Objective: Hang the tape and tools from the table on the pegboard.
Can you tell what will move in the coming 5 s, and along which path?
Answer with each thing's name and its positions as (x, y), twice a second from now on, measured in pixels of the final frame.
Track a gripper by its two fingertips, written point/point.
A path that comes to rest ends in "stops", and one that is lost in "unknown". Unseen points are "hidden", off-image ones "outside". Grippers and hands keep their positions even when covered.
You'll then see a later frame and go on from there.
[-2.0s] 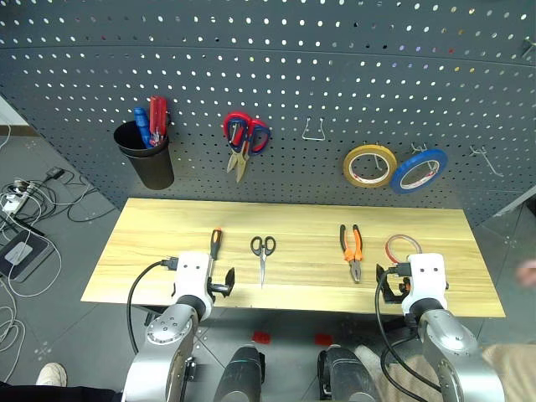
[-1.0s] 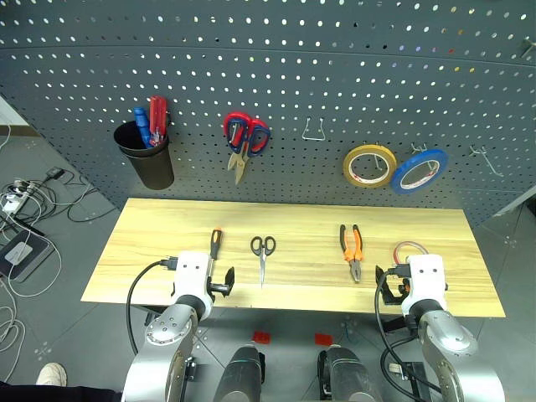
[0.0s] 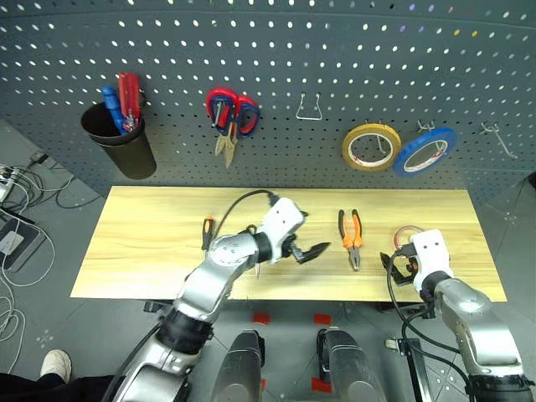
red tape roll: (410, 241) (411, 229) (413, 226) (425, 218) (457, 197) (497, 169) (494, 160) (487, 159) (481, 155) (478, 147) (488, 140)
orange and black pliers: (351, 239) (350, 227) (353, 224) (352, 225) (351, 228) (349, 237) (346, 239) (346, 240) (345, 240) (344, 237) (347, 232)
black-handled scissors: (258, 245) (252, 237) (251, 233) (252, 234) (253, 237) (255, 246) (253, 249) (253, 250) (253, 250) (252, 248) (253, 242)
black and orange screwdriver: (206, 247) (198, 240) (197, 236) (197, 237) (199, 241) (203, 249) (202, 252) (202, 253) (201, 254) (200, 252) (200, 246)
left gripper: (307, 214)/(331, 243) (350, 219)/(365, 254) (362, 202)/(375, 238) (361, 196)/(377, 232) (366, 187)/(386, 223) (385, 166)/(411, 202) (393, 160)/(418, 197) (393, 161)/(417, 197) (369, 181)/(390, 217) (321, 219)/(338, 253) (299, 231)/(318, 262)
right gripper: (380, 252)/(429, 247) (384, 233)/(430, 229) (387, 226)/(424, 225) (406, 219)/(416, 219) (430, 197)/(439, 198) (463, 168)/(473, 168) (463, 156)/(473, 156) (448, 158)/(487, 163) (417, 186)/(473, 189) (369, 216)/(421, 215) (340, 223)/(386, 221)

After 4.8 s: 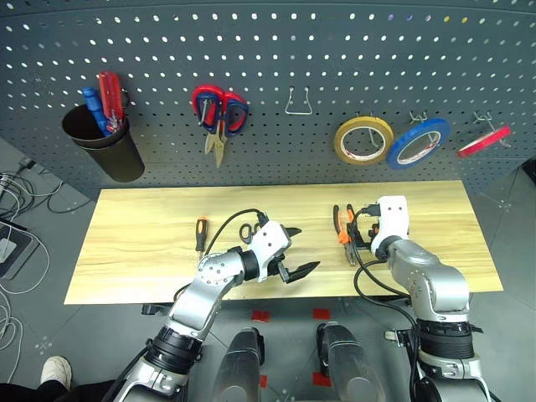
red tape roll: (483, 142) (494, 138) (498, 138) (502, 137) (506, 135) (507, 134) (508, 135) (507, 142) (493, 159) (481, 169) (477, 171)
orange and black pliers: (346, 234) (349, 229) (352, 227) (355, 225) (356, 223) (357, 228) (361, 238) (358, 230) (344, 188) (335, 147) (331, 115)
black-handled scissors: (253, 245) (254, 238) (254, 237) (253, 236) (252, 235) (253, 234) (253, 234) (256, 237) (260, 246) (262, 253) (262, 255)
black and orange screwdriver: (200, 249) (200, 242) (200, 241) (200, 240) (198, 238) (198, 237) (199, 237) (202, 239) (208, 248) hidden hidden
left gripper: (302, 230)/(321, 262) (294, 232)/(314, 262) (294, 229)/(314, 259) (293, 226)/(313, 256) (289, 224)/(310, 254) (288, 223)/(309, 252) (293, 223)/(314, 253) (292, 224)/(314, 256) (278, 203)/(307, 231) (265, 178)/(301, 201) (255, 162)/(298, 179)
right gripper: (348, 224)/(396, 221) (328, 222)/(372, 220) (334, 221)/(370, 220) (339, 222)/(369, 221) (340, 219)/(368, 218) (343, 220)/(368, 218) (347, 232)/(369, 227) (341, 229)/(366, 220) (327, 186)/(356, 178) (317, 142)/(350, 136) (312, 111)/(348, 105)

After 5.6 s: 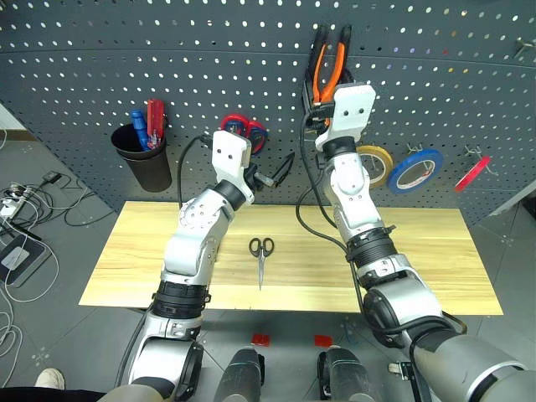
red tape roll: (472, 173) (473, 174) (477, 176) (481, 174) (490, 159) (503, 147) (509, 142) (512, 140) (513, 138) (516, 139) (508, 156)
orange and black pliers: (327, 77) (320, 105) (320, 121) (321, 120) (321, 100) (323, 80) (326, 71) (326, 66) (325, 63) (326, 61) (330, 87)
black-handled scissors: (261, 257) (262, 257) (264, 256) (265, 255) (262, 246) (259, 237) (259, 234) (255, 233) (247, 232) (237, 227) (236, 201)
black and orange screwdriver: hidden hidden (215, 257) hidden (207, 241) (206, 238) (204, 235) (203, 233) (201, 233) (201, 232) (209, 240)
left gripper: (244, 142)/(295, 152) (242, 147)/(293, 157) (241, 154)/(292, 162) (234, 185)/(285, 191) (224, 225)/(275, 230) (223, 243)/(270, 248) (229, 240)/(272, 247) (232, 238)/(266, 245) (230, 239)/(250, 244) (227, 236)/(234, 239) (229, 203)/(236, 206)
right gripper: (306, 73)/(346, 68) (301, 92)/(343, 86) (296, 116)/(339, 111) (304, 174)/(339, 154) (306, 239)/(326, 205) (301, 268)/(314, 228) (298, 272)/(312, 232) (297, 269)/(311, 229) (297, 260)/(311, 222) (298, 247)/(314, 209) (307, 217)/(331, 182)

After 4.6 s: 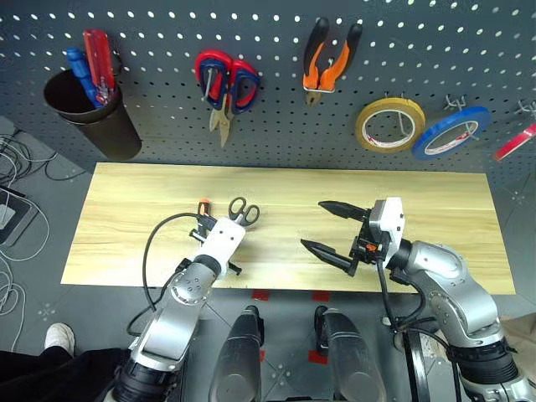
red tape roll: (518, 142) (504, 159) (487, 173) (482, 176) (481, 176) (479, 176) (480, 174) (488, 166) (501, 153) (512, 142) (510, 140)
orange and black pliers: (327, 62) (329, 92) (323, 114) (322, 120) (322, 120) (322, 120) (322, 118) (323, 106) (325, 86) (327, 69) (325, 67)
black-handled scissors: (234, 223) (237, 193) (242, 151) (238, 151) (234, 160) (238, 160) (243, 145) (241, 137) (235, 121) (228, 107) (225, 106)
black and orange screwdriver: (202, 232) (209, 242) (213, 255) (214, 256) (214, 256) (214, 256) (213, 255) (212, 249) (208, 240) (204, 234) (203, 235)
left gripper: (224, 231)/(231, 234) (230, 195)/(237, 198) (234, 155)/(241, 159) (228, 156)/(235, 159) (228, 166)/(234, 168) (223, 170)/(238, 176) (195, 184)/(237, 200) (161, 216)/(209, 223) (171, 222)/(217, 227) (181, 218)/(218, 221) (199, 220)/(210, 222)
right gripper: (300, 240)/(317, 203) (307, 214)/(332, 179) (308, 200)/(337, 163) (310, 197)/(339, 164) (312, 196)/(341, 163) (314, 200)/(342, 168) (308, 210)/(335, 177) (288, 232)/(309, 197) (280, 233)/(301, 198) stops

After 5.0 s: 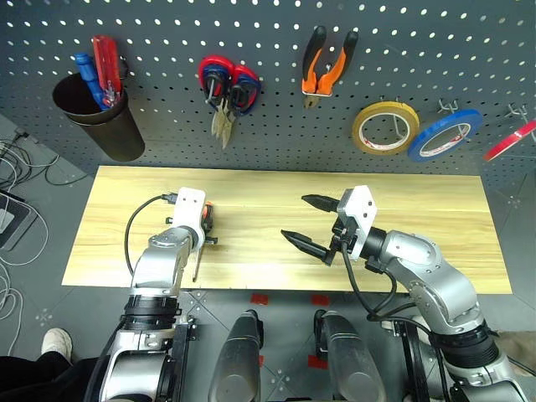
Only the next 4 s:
red tape roll: (510, 140) (508, 156) (493, 178) (491, 181) (490, 181) (487, 179) stops
orange and black pliers: (325, 67) (333, 84) (334, 115) (334, 119) (333, 119) (330, 118) stops
black-handled scissors: (225, 106) (240, 117) (253, 140) (255, 144) stops
black and orange screwdriver: (203, 235) (198, 218) (167, 99) hidden (139, 65) (144, 116) (149, 120) (155, 124) (157, 126)
left gripper: (199, 220)/(210, 222) (195, 202)/(209, 206) (161, 67)/(186, 77) (126, 21)/(152, 27) (127, 55)/(151, 58) (131, 107)/(154, 107) (142, 119)/(187, 119) (153, 132)/(220, 132) (172, 160)/(245, 163)
right gripper: (281, 230)/(301, 197) (286, 209)/(311, 175) (281, 182)/(307, 148) (274, 163)/(304, 132) (279, 169)/(308, 139) (281, 173)/(310, 142) (294, 177)/(325, 149) (307, 182)/(340, 156) (322, 193)/(355, 173)

